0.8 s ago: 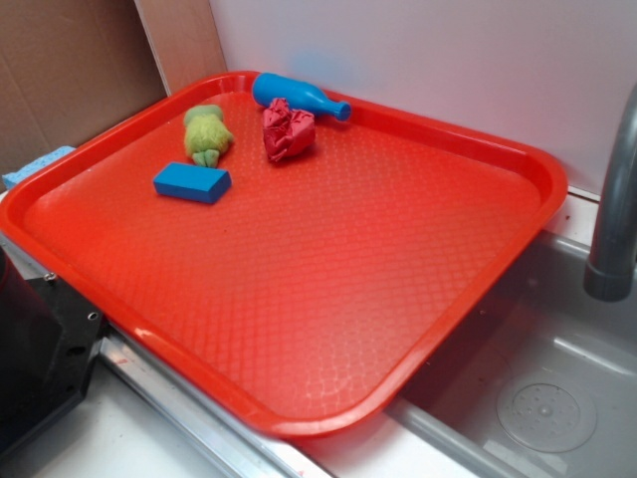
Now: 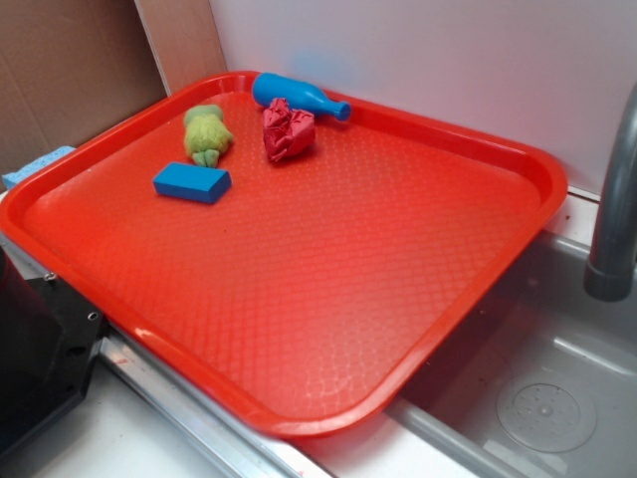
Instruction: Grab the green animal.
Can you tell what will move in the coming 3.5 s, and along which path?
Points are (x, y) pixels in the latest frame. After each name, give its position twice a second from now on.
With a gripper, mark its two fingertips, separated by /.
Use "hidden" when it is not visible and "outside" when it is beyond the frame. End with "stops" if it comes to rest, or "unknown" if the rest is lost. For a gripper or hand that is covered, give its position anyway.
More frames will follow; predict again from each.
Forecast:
green plush animal: (207, 135) (207, 135) (207, 135) (207, 135) (206, 134) (199, 117) (187, 90) (176, 62)
robot's right gripper: outside (61, 26)/(136, 14) (115, 64)/(187, 47) (153, 112)/(218, 96) (182, 137)/(244, 121) (201, 138)/(239, 128) (183, 111)/(219, 104) (190, 67)/(226, 68)

